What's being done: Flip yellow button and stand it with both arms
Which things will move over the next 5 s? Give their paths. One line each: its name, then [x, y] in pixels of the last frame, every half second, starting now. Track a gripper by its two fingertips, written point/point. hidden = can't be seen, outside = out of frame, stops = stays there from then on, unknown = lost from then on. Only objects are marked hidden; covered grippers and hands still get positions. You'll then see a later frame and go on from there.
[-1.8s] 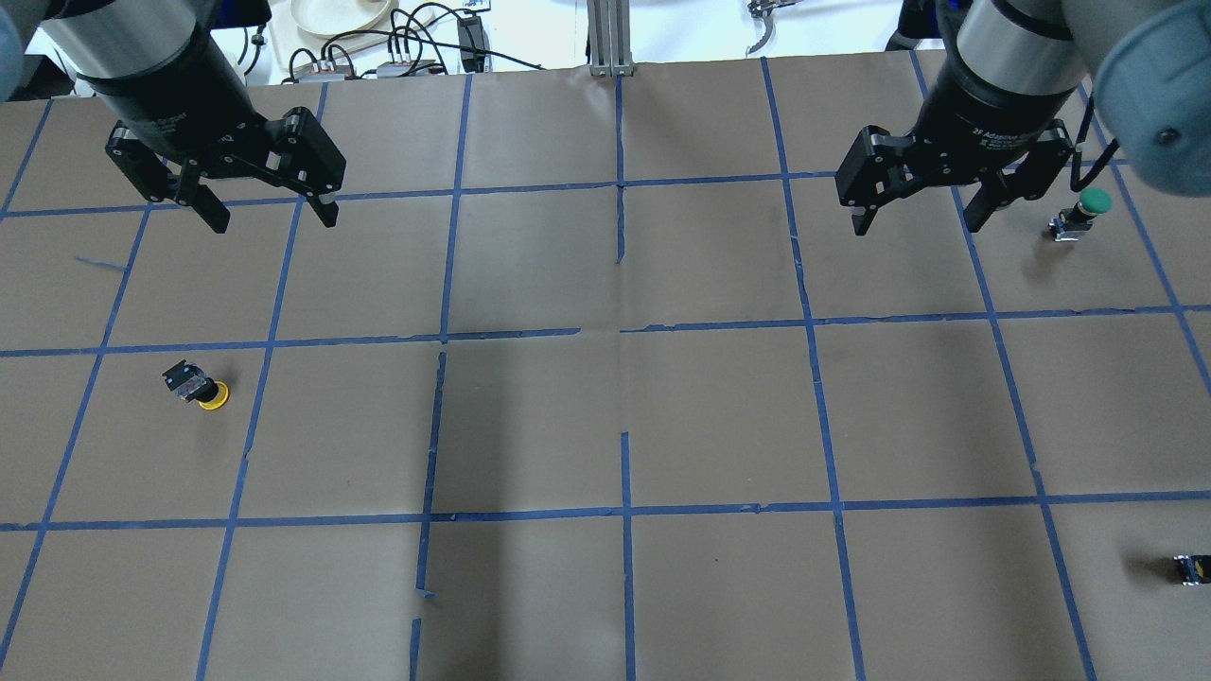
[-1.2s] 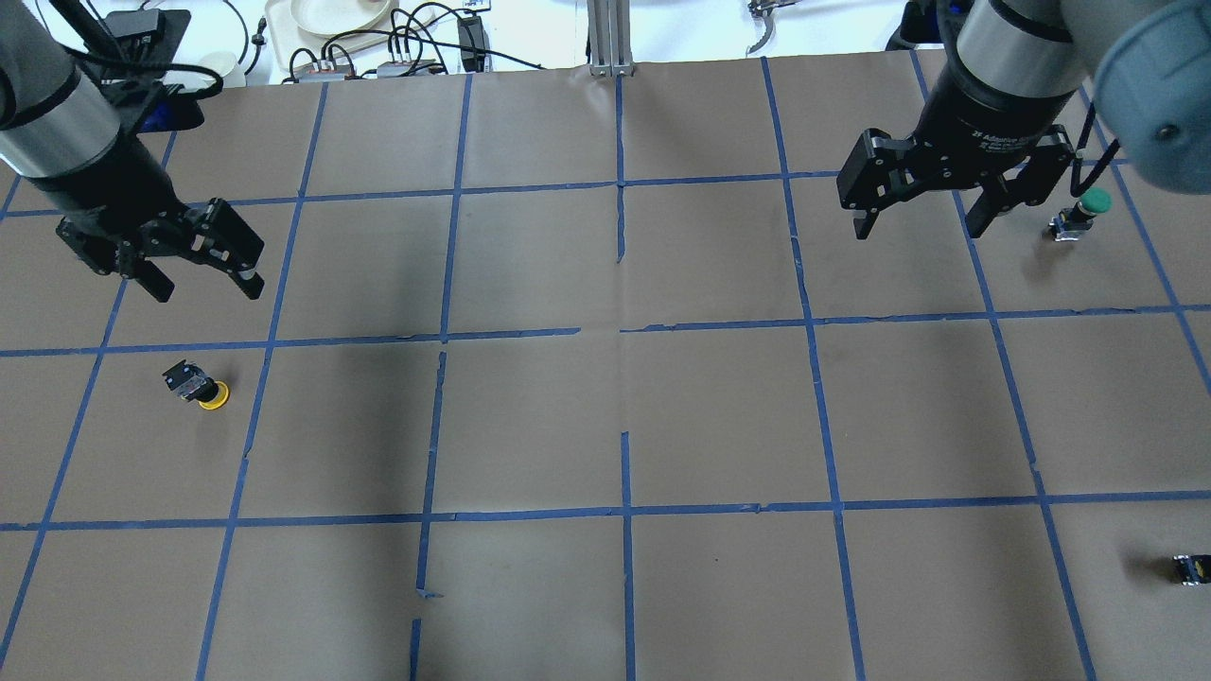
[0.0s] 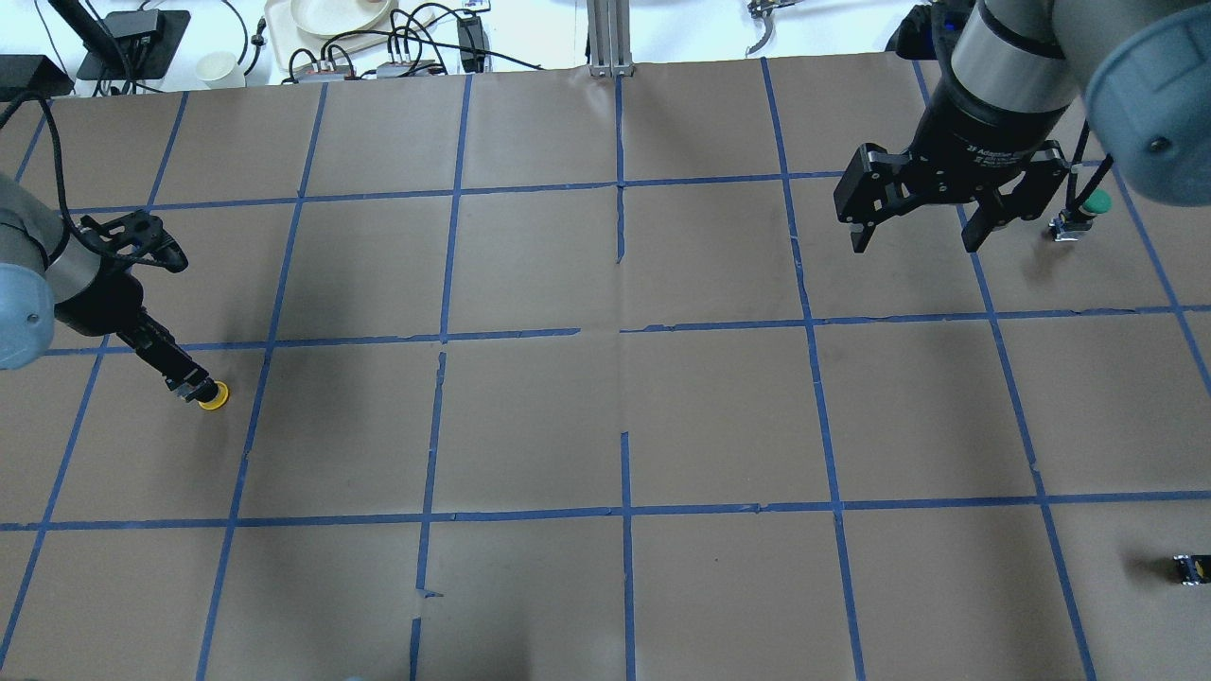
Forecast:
yellow push button: [197, 386] [197, 386] [197, 386] [197, 389] [268, 375] [352, 347] [460, 291] [564, 236] [588, 202] [598, 183] [598, 183]
robot's left gripper: [162, 339]/[197, 379] [169, 345]/[193, 392] [172, 361]/[189, 405] [179, 370]/[186, 388] [216, 350]/[226, 366] [328, 354]/[339, 359] [442, 319]/[451, 310] [541, 254]/[545, 235] [576, 215]/[576, 188] [583, 204]/[582, 174] [583, 205]/[582, 175]
robot's right gripper: [855, 248]/[955, 248] [852, 254]/[951, 255] [851, 256]/[950, 258] [850, 257]/[948, 257] [844, 254]/[941, 256] [836, 211]/[928, 228] [797, 146]/[868, 209] [739, 99]/[783, 188] [671, 114]/[709, 206] [631, 97]/[664, 194] [624, 96]/[653, 193]

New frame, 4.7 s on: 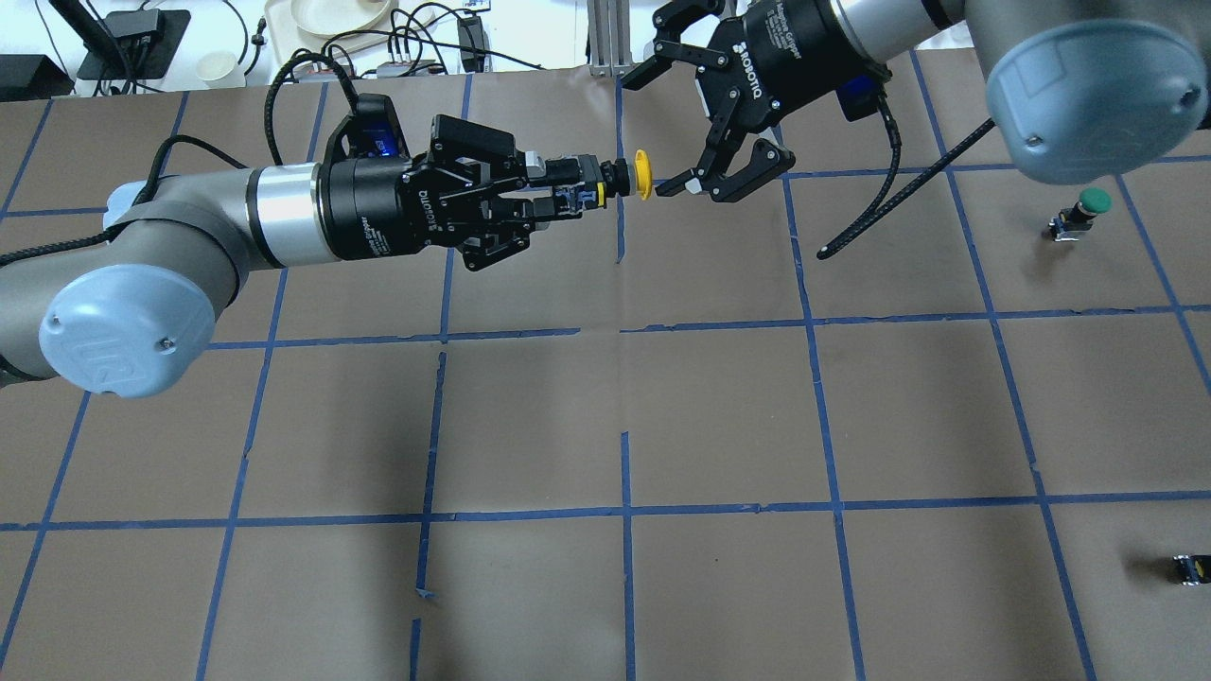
yellow push button: [598, 182] [598, 183] [596, 171] [594, 165] [595, 165] [597, 162] [646, 170] [711, 183] [805, 245] [869, 284] [948, 286]
robot's left gripper: [584, 203]/[582, 173] [583, 203]/[581, 173] [582, 189]/[578, 158] [582, 188]/[578, 157] [582, 189]/[579, 158] [582, 189]/[578, 157] [568, 216]/[559, 132] [543, 264]/[560, 195] [497, 290]/[539, 250] [456, 286]/[518, 272] [376, 275]/[453, 285]
robot's right gripper: [626, 93]/[657, 191] [625, 104]/[653, 199] [625, 120]/[650, 211] [618, 108]/[640, 201] [615, 124]/[631, 194] [615, 138]/[625, 181] [624, 132]/[634, 175] [710, 140]/[723, 180] [800, 212]/[827, 242] [852, 252]/[885, 273] [923, 254]/[957, 268]

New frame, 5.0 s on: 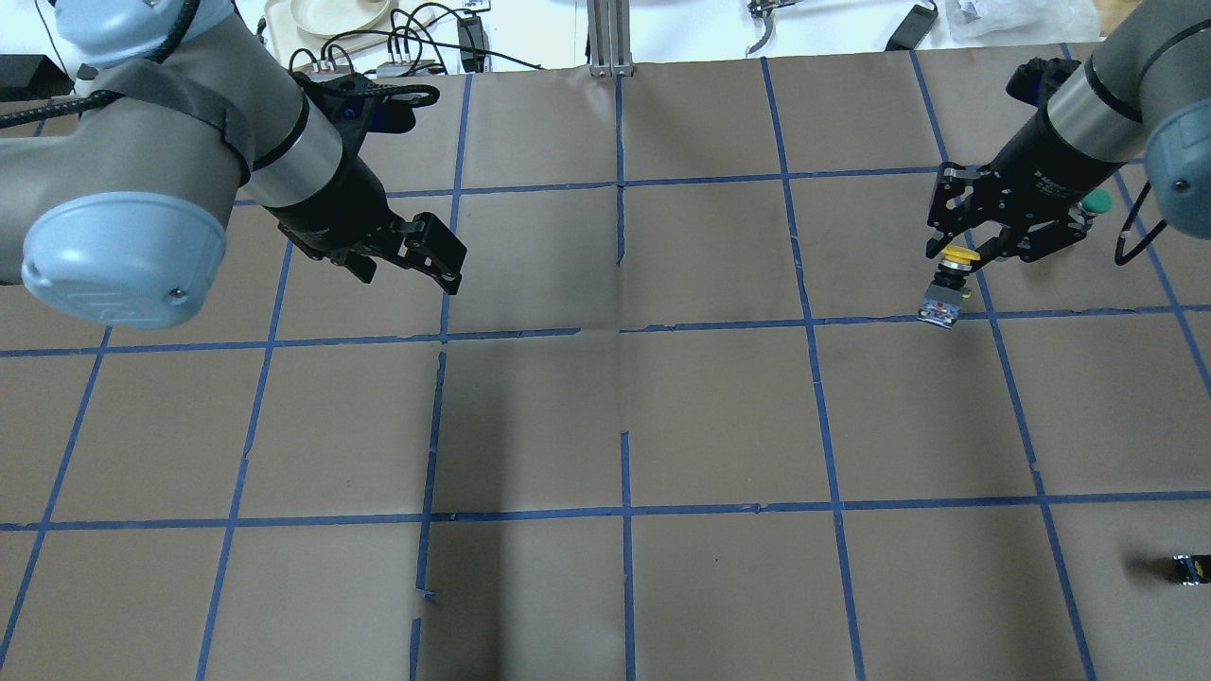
yellow push button: [948, 286] [1005, 290] [1086, 299] [1119, 316] [1134, 325] [1141, 331] [1135, 337] [1122, 349] stops
robot's left gripper: [377, 276]/[454, 285] [316, 237]/[403, 252] [266, 222]/[358, 224] [265, 224]/[357, 222] stops
robot's right gripper: [922, 254]/[956, 268] [985, 257]/[1018, 262] [1057, 273]/[1090, 268] [1085, 289]/[1118, 283] [1103, 308]/[1136, 306] [1122, 310]/[1153, 306] [1111, 320]/[1139, 313] [1095, 331]/[1122, 324] [1098, 347]/[1127, 341] [1100, 351]/[1156, 341] [1120, 309]/[1189, 302]

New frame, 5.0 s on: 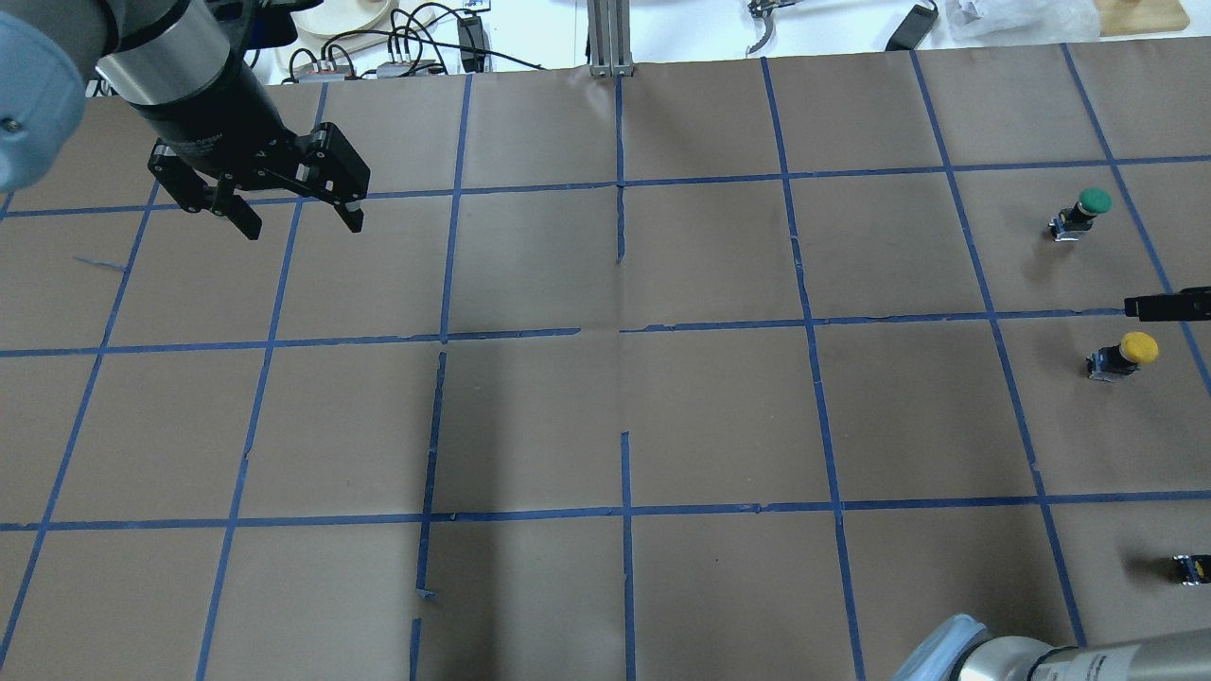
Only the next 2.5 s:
robot's right gripper: [1120, 310]/[1189, 303] [1115, 238]/[1194, 242] [1013, 203]/[1106, 218] [870, 241]/[971, 251] [852, 262]/[954, 269] [852, 263]/[953, 270]

